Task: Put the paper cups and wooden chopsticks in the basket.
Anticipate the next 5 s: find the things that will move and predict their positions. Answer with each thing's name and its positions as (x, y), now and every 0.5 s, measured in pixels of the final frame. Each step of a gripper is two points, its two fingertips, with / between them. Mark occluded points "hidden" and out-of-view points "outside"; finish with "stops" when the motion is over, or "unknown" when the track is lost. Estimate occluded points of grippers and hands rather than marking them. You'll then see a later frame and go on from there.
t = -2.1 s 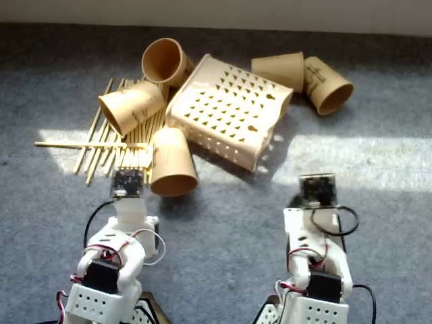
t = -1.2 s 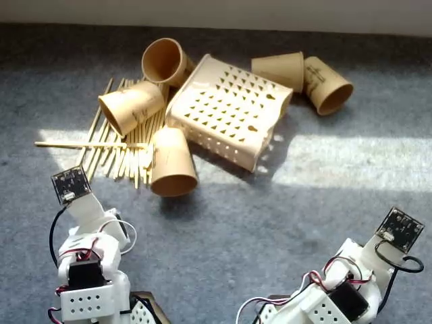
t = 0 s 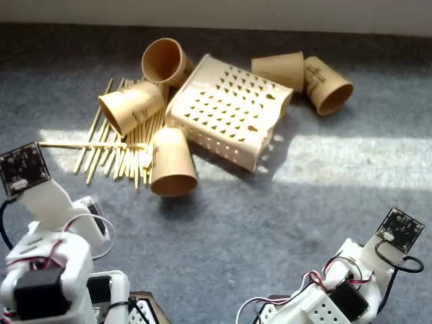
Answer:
left gripper: (76, 200)/(82, 197) (76, 166)/(97, 171) (80, 158)/(110, 167) (84, 169)/(93, 166) (96, 198)/(103, 195) (94, 202)/(100, 200) (85, 192)/(91, 189) (89, 168)/(95, 166) (91, 179)/(97, 177) (98, 199)/(104, 195) (100, 204)/(106, 200)

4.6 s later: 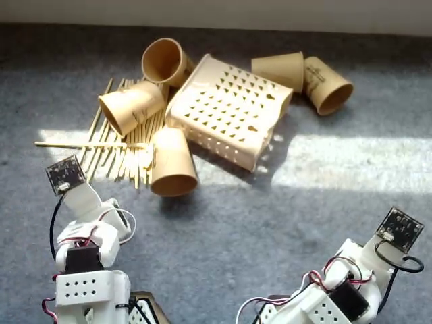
left gripper: (100, 202)/(106, 199) (100, 204)/(106, 201) (101, 206)/(107, 202) (101, 206)/(107, 203) (101, 207)/(107, 204) (100, 210)/(106, 206) (99, 212)/(105, 209) (97, 208)/(103, 205) (95, 204)/(101, 200) (91, 201)/(97, 197) (69, 187)/(75, 182)
right gripper: (365, 247)/(360, 244) (365, 247)/(360, 244) (365, 247)/(360, 244) (364, 249)/(359, 245) (362, 251)/(358, 248) (362, 251)/(358, 248) (362, 251)/(358, 248) (331, 229)/(326, 228) (300, 207)/(294, 209) (291, 198)/(285, 200) (301, 186)/(294, 188)

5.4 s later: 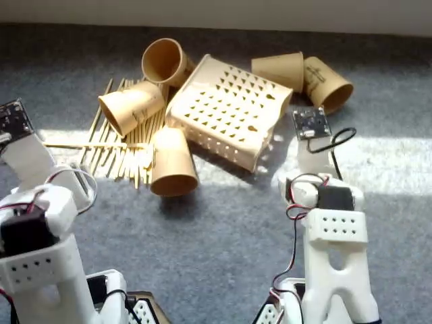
beige perforated plastic basket: (228, 112) (228, 112) (227, 110) (224, 106) (223, 102) (236, 104) (256, 108) (302, 145) (298, 154) (305, 177) (304, 179)
left gripper: (63, 171)/(70, 168) (104, 164)/(110, 161) (118, 167)/(124, 164) (119, 167)/(125, 164) (119, 168)/(125, 165) (120, 170)/(126, 166) stops
right gripper: (306, 159)/(297, 161) (301, 137)/(277, 136) (284, 125)/(262, 117) (274, 120)/(256, 110) (272, 114)/(261, 108) (282, 106)/(274, 103) (299, 95)/(291, 95) (315, 101)/(307, 102) (305, 116)/(297, 118) (313, 161)/(305, 163) (310, 167)/(302, 169)

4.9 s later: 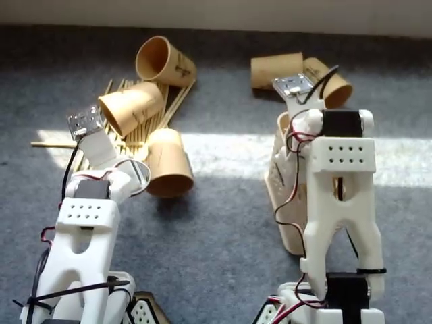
beige perforated plastic basket: (306, 180) (296, 172) (270, 171) stops
left gripper: (121, 172)/(127, 169) (121, 172)/(127, 169) (121, 172)/(127, 169) (121, 172)/(127, 169) (96, 161)/(116, 147) (66, 147)/(103, 119) (75, 165)/(114, 151) (90, 178)/(128, 175) (120, 178)/(160, 178) (136, 176)/(178, 176) (136, 172)/(171, 173)
right gripper: (314, 167)/(306, 169) (296, 163)/(288, 166) (281, 152)/(269, 155) (282, 138)/(263, 144) (322, 137)/(302, 139) (372, 139)/(351, 136) (364, 182)/(352, 181) (348, 217)/(341, 216) (340, 233)/(334, 232) (337, 239)/(331, 237) (337, 240)/(330, 238)

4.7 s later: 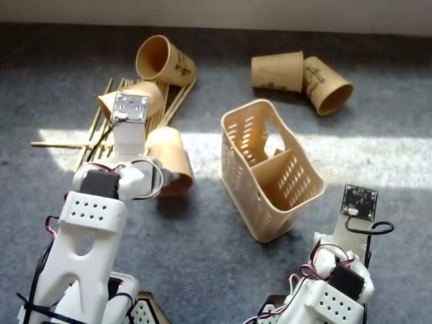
brown paper cup: (168, 162) (167, 157) (166, 152) (165, 142) (165, 127) (165, 113) (217, 119) (281, 130) (242, 123) (202, 115) (163, 107)
brown paper cup: (165, 61) (165, 62) (165, 62) (169, 56) (176, 46) (183, 36) (185, 34) stops
brown paper cup: (130, 107) (130, 107) (130, 107) (126, 101) (119, 91) (113, 82) (110, 85) (108, 92) stops
wooden chopstick: (88, 144) (88, 144) (88, 144) (81, 142) (71, 140) (60, 137) stops
left gripper: (135, 176)/(178, 176) (136, 170)/(167, 171) (138, 164)/(156, 166) (139, 154)/(151, 156) (140, 142)/(150, 143) (141, 129)/(150, 130) (190, 135)/(199, 136) (251, 144)/(261, 147) (212, 139)/(221, 140) (172, 134)/(182, 134) (132, 128)/(142, 127)
right gripper: (337, 240)/(330, 238) (337, 240)/(330, 238) (337, 240)/(330, 238) (336, 239)/(329, 238) (335, 238)/(328, 237) (333, 238)/(326, 236) (330, 238)/(323, 237) (326, 239)/(319, 238) stops

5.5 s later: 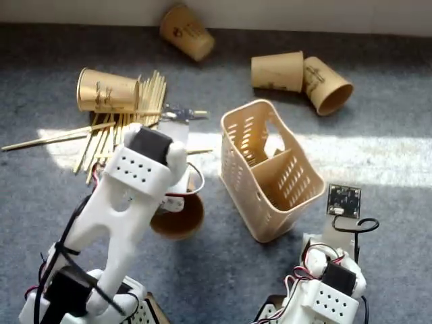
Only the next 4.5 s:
brown paper cup: (178, 209) (182, 226) (183, 203) (187, 200) (186, 201) (186, 201) (184, 201) (184, 180) (193, 129) (235, 127)
left gripper: (169, 203)/(173, 211) (175, 215)/(179, 227) (168, 174)/(173, 179) (156, 173)/(174, 170) (144, 175)/(179, 175) (147, 188)/(182, 187) (154, 199)/(174, 198) (155, 181)/(166, 183) (154, 131)/(164, 133) (195, 126)/(205, 128)

